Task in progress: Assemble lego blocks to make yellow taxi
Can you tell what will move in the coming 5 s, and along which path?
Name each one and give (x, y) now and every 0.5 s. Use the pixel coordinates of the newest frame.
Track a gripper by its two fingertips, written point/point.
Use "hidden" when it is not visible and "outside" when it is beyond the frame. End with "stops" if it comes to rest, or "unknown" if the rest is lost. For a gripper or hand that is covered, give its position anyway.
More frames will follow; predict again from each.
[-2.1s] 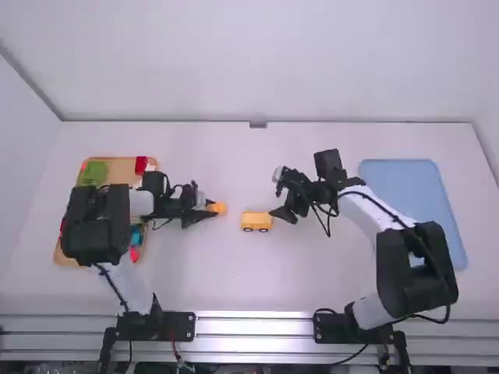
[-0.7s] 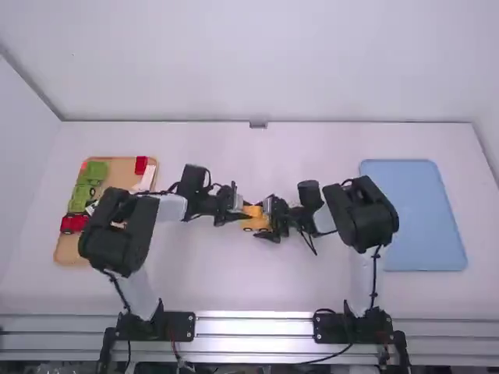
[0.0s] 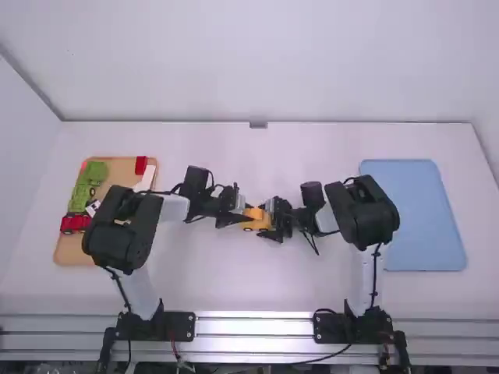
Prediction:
robot's left gripper: (254, 210)/(253, 218) (254, 211)/(254, 219) (254, 210)/(254, 219) (255, 211)/(254, 219) (254, 214)/(254, 222) (255, 213)/(254, 221) (255, 215)/(255, 223) (255, 213)/(255, 221) (254, 217)/(254, 225) stops

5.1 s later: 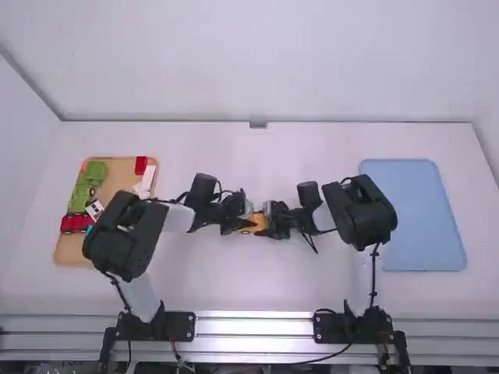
yellow lego car base with wheels: (253, 224) (253, 222) (254, 222) (255, 222) (257, 221) (258, 221) (258, 218) (291, 205) (369, 176) (396, 198) (398, 211)
yellow lego roof block: (254, 219) (254, 217) (251, 217) (252, 217) (257, 216) (259, 216) (259, 214) (291, 200) (369, 170) (399, 196) (403, 209)
robot's left gripper: (255, 216)/(256, 224) (253, 214)/(254, 222) (244, 215)/(245, 223) (251, 214)/(251, 222) (258, 214)/(258, 222) (261, 213)/(261, 222) (253, 204)/(254, 224) (226, 180)/(235, 204) (211, 181)/(234, 194) (203, 183)/(228, 191) (202, 165)/(229, 175)
robot's right gripper: (255, 231)/(255, 215) (255, 229)/(256, 213) (256, 230)/(256, 214) (256, 230)/(256, 214) (258, 229)/(258, 213) (260, 227)/(261, 211) (258, 228)/(259, 212) (274, 218)/(277, 204) (360, 179)/(377, 170) (388, 206)/(405, 209) (384, 206)/(416, 212)

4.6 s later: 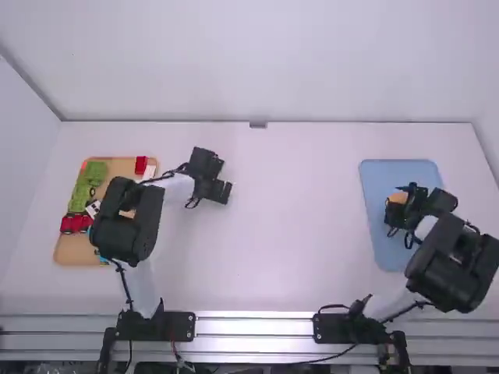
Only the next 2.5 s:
robot's left gripper: (202, 184)/(228, 192) (206, 160)/(234, 171) (194, 161)/(226, 173) (176, 164)/(206, 172) (148, 184)/(168, 185) (159, 213)/(166, 213)
robot's right gripper: (388, 207)/(409, 211) (383, 198)/(416, 203) (329, 168)/(365, 155) (325, 179)/(355, 164) (351, 191)/(371, 188) (351, 216)/(357, 217)

